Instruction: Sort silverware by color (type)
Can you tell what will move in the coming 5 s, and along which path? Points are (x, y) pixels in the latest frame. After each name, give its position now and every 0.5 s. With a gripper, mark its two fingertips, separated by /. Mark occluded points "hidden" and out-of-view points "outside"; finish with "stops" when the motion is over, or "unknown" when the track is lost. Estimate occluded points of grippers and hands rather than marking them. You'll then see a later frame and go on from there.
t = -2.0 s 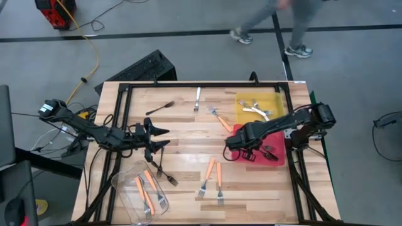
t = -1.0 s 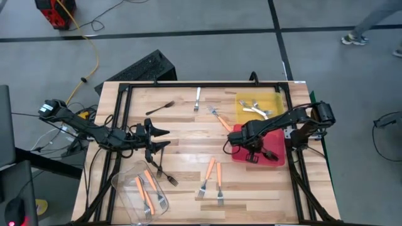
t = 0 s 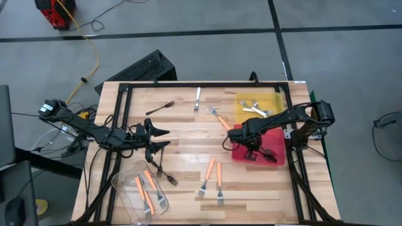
orange-handled fork: (220, 184) (220, 184) (220, 184) (220, 184) (220, 184) (220, 184) (220, 184) (220, 184) (220, 184) (218, 183) (212, 181)
robot's right gripper: (255, 148)/(256, 146) (255, 148)/(255, 146) (254, 150)/(256, 144) (242, 150)/(243, 144) (214, 172)/(212, 166) (223, 185)/(220, 179) (224, 190)/(219, 186) (222, 188)/(216, 185) (222, 186)/(217, 184) (222, 184)/(220, 183) (216, 184)/(214, 183)

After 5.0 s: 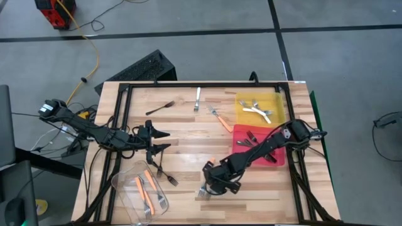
orange-handled fork: (212, 181) (202, 180) (185, 180) (180, 181) (175, 183) (170, 185) (144, 190) (140, 197) (146, 197) (147, 196) (146, 193)
robot's left gripper: (170, 135)/(171, 144) (170, 135)/(171, 144) (170, 136)/(171, 144) (170, 136)/(171, 144) (170, 136)/(171, 144) (170, 134)/(171, 143) (170, 134)/(171, 143) (170, 134)/(171, 143) (165, 124)/(167, 132) (156, 116)/(158, 124) (155, 116)/(157, 124)
robot's right gripper: (216, 184)/(214, 183) (205, 183)/(204, 181) (184, 180)/(183, 179) (168, 185)/(166, 183) (169, 186)/(167, 184) (168, 185)/(167, 182) (145, 194)/(143, 190) (141, 201)/(139, 198) (147, 201)/(144, 199) (144, 199)/(142, 197) (144, 197)/(142, 195)

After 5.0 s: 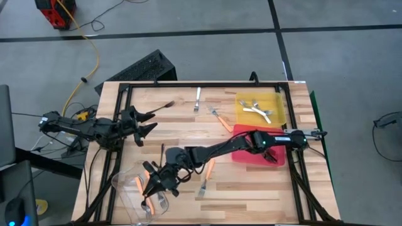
robot's right gripper: (144, 197)/(142, 195) (149, 198)/(146, 196) (149, 197)/(147, 196) (149, 197)/(147, 196) (148, 191)/(146, 190) (150, 190)/(147, 189) (151, 190)/(148, 189) (151, 191)/(148, 189) (150, 189)/(148, 187) (151, 189)/(147, 187) (150, 189)/(144, 185)

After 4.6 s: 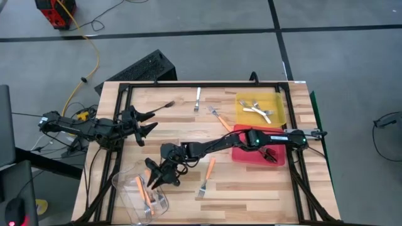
robot's right gripper: (151, 190)/(146, 187) (150, 189)/(144, 185) (148, 190)/(142, 185) (150, 178)/(144, 172) (194, 170)/(189, 164) (174, 182)/(172, 175) (167, 179)/(168, 172) (166, 177)/(166, 171) (167, 177)/(168, 170) (176, 167)/(178, 160) (170, 173)/(171, 166)

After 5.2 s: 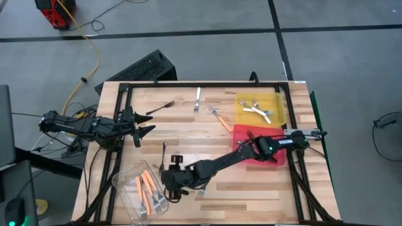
dark metal fork: (167, 174) (167, 174) (167, 174) (167, 174) (167, 174) (166, 169) (166, 158) (173, 143) (188, 126) (211, 106) (229, 102)
robot's right gripper: (165, 180)/(166, 173) (169, 180)/(170, 173) (169, 179)/(170, 173) (171, 176)/(171, 175) (172, 174)/(172, 174) (171, 173)/(172, 172) (170, 160)/(170, 159) (179, 144)/(179, 143) (194, 127)/(194, 127) (213, 104)/(213, 104) (234, 105)/(235, 104)

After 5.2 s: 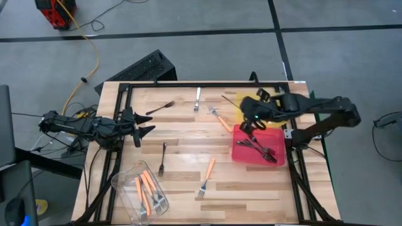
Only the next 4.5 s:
dark metal fork: (236, 105) (244, 121) (249, 136) (252, 143) (254, 145) stops
robot's left gripper: (153, 119)/(155, 126) (153, 119)/(155, 126) (152, 118)/(155, 126) (152, 118)/(155, 125) (151, 116)/(155, 123) (151, 116)/(155, 123) (151, 116)/(155, 123) (151, 116)/(155, 123) (153, 111)/(158, 117) (157, 103)/(162, 109)
robot's right gripper: (241, 110)/(242, 109) (250, 125)/(250, 124) (255, 140)/(255, 139) (259, 148)/(259, 147) (261, 149)/(261, 149) (261, 151)/(263, 149) (260, 153)/(262, 150) (257, 149)/(258, 146) (248, 145)/(249, 142) (246, 147)/(247, 144)

